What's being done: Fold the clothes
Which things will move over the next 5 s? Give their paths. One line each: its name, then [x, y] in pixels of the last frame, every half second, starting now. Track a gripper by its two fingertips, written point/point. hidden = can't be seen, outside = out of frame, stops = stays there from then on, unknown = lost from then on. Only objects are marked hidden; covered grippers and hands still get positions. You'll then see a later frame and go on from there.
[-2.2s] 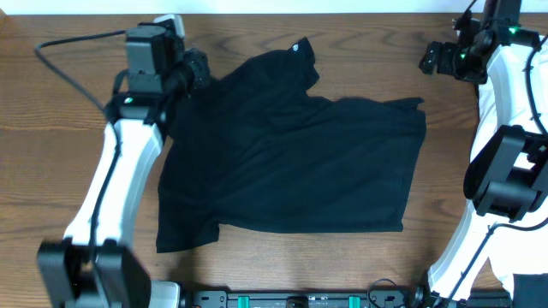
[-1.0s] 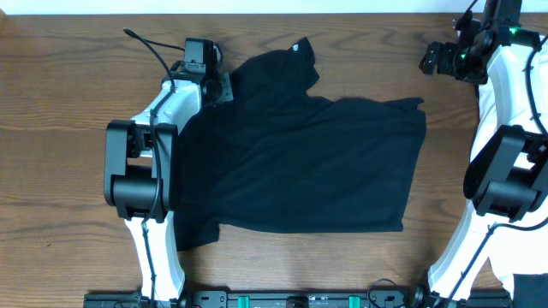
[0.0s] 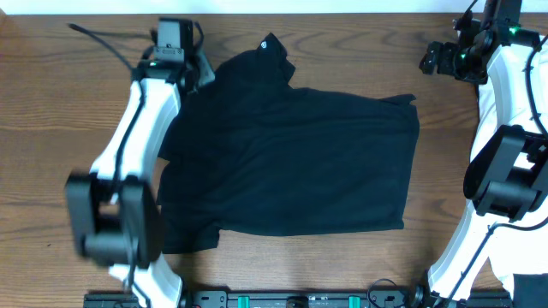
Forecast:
robot's left gripper: [195, 67]/[196, 66] [236, 34]/[236, 34] [243, 62]/[244, 62] [231, 73]/[231, 72] [212, 74]/[213, 74] [203, 50]/[223, 47] [161, 83]/[185, 74] [125, 140]/[153, 127] [141, 179]/[166, 166] [161, 162]/[184, 150] [170, 160]/[193, 150]
robot's right gripper: [422, 64]/[459, 72] [422, 64]/[459, 72] [422, 64]/[459, 72] [422, 64]/[459, 72] [422, 64]/[459, 72] [422, 64]/[459, 72] [422, 64]/[459, 72] [422, 59]/[459, 67] [408, 90]/[426, 99] [396, 121]/[396, 121] [388, 130]/[388, 130]

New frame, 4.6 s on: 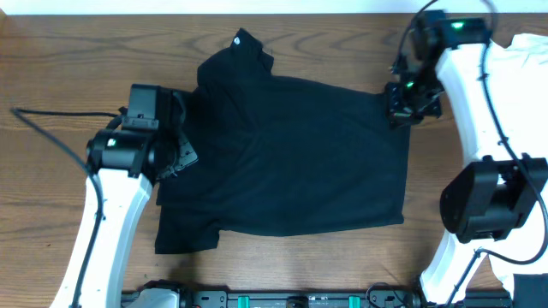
black t-shirt: [272, 152] [272, 152] [272, 152] [277, 148] [291, 143] [296, 140] stops
robot's left gripper: [164, 161]/[186, 150] [170, 160]/[194, 150] [170, 158]/[194, 148] [170, 159]/[195, 148] [167, 157]/[199, 144] [153, 169]/[190, 153] [157, 170]/[193, 155] [159, 172]/[195, 158] stops
robot's right gripper: [391, 127]/[391, 127] [389, 130]/[389, 130] [388, 137]/[388, 137] [398, 120]/[398, 120] [411, 109]/[412, 109] [427, 120]/[438, 124] [423, 174]/[433, 179] [416, 192]/[430, 200] [421, 196]/[422, 197] [429, 172]/[429, 172] [413, 150]/[415, 151]

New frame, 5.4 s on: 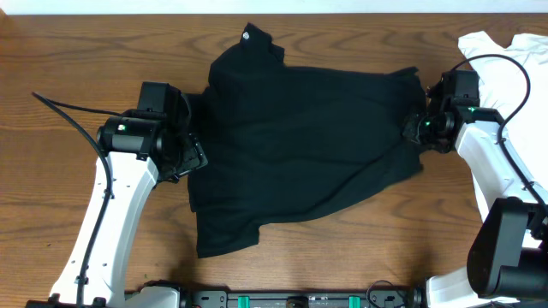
robot's right gripper: [404, 131]/[409, 133] [416, 149]/[433, 158] [415, 172]/[428, 180] [415, 174]/[415, 174] [416, 145]/[416, 145] [389, 131]/[389, 131] [382, 131]/[401, 136] [408, 147]/[425, 151] [395, 151]/[414, 152] [392, 155]/[407, 155] [394, 153]/[406, 153]

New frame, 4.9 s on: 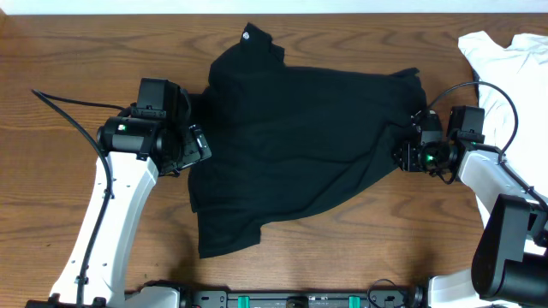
black t-shirt: [291, 137] [291, 137] [291, 137] [291, 137] [291, 137] [291, 137] [291, 137] [291, 137] [292, 140] [295, 146] [296, 148]
robot's right gripper: [393, 154]/[406, 154] [394, 154]/[405, 154] [394, 152]/[405, 152] [397, 154]/[399, 154] [400, 157]/[400, 157] [399, 144]/[414, 148] [397, 150]/[409, 153] [389, 149]/[394, 150] [392, 159]/[392, 159] [408, 170]/[410, 170] [411, 167]/[415, 168]

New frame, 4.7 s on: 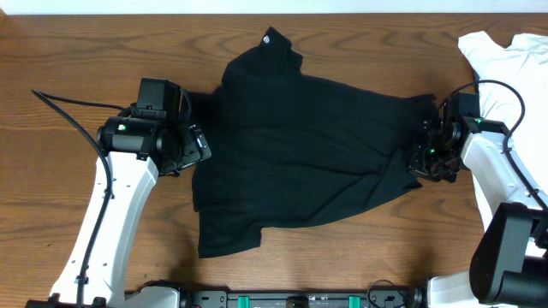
black t-shirt: [296, 148] [296, 148] [296, 148] [297, 147] [299, 145] [299, 144] [299, 144] [308, 148] [322, 155] stops
robot's left gripper: [157, 165]/[199, 149] [157, 164]/[199, 148] [159, 159]/[200, 143] [162, 164]/[202, 149] [162, 162]/[203, 147] [163, 160]/[203, 145] [163, 160]/[203, 145] [163, 160]/[203, 145] [163, 158]/[203, 143] [195, 133]/[221, 127] [254, 97]/[276, 98]
robot's right gripper: [409, 170]/[414, 172] [412, 153]/[415, 155] [426, 108]/[426, 108] [413, 105]/[413, 105] [386, 71]/[388, 71] [406, 90]/[412, 91] [403, 162]/[403, 162] [412, 182]/[412, 182] [438, 206]/[438, 206] [439, 136]/[452, 141] [430, 130]/[473, 146]

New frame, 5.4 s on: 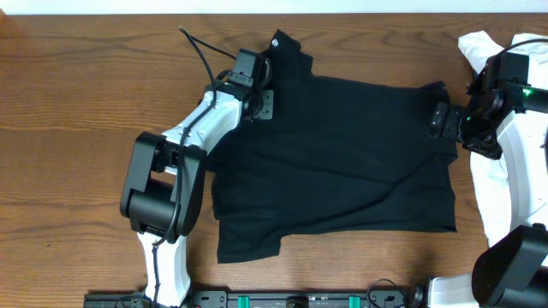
black t-shirt: [323, 155] [302, 148] [285, 142] [280, 139] [280, 139] [280, 139] [280, 139] [288, 144] [295, 146] [300, 148] [300, 148]
robot's left gripper: [255, 104]/[268, 105] [228, 101]/[241, 102] [196, 92]/[221, 90] [181, 82]/[216, 71] [185, 153]/[214, 141] [193, 152]/[208, 145] [189, 154]/[204, 147] [190, 158]/[205, 152] [190, 157]/[206, 151] [178, 144]/[204, 131] [178, 184]/[205, 170]
robot's right gripper: [430, 130]/[473, 146] [430, 130]/[473, 146] [430, 130]/[473, 146] [430, 129]/[473, 146] [425, 137]/[453, 150] [402, 159]/[424, 165] [397, 170]/[418, 176] [418, 185]/[418, 185] [422, 185]/[454, 197] [411, 187]/[445, 202] [404, 205]/[430, 218]

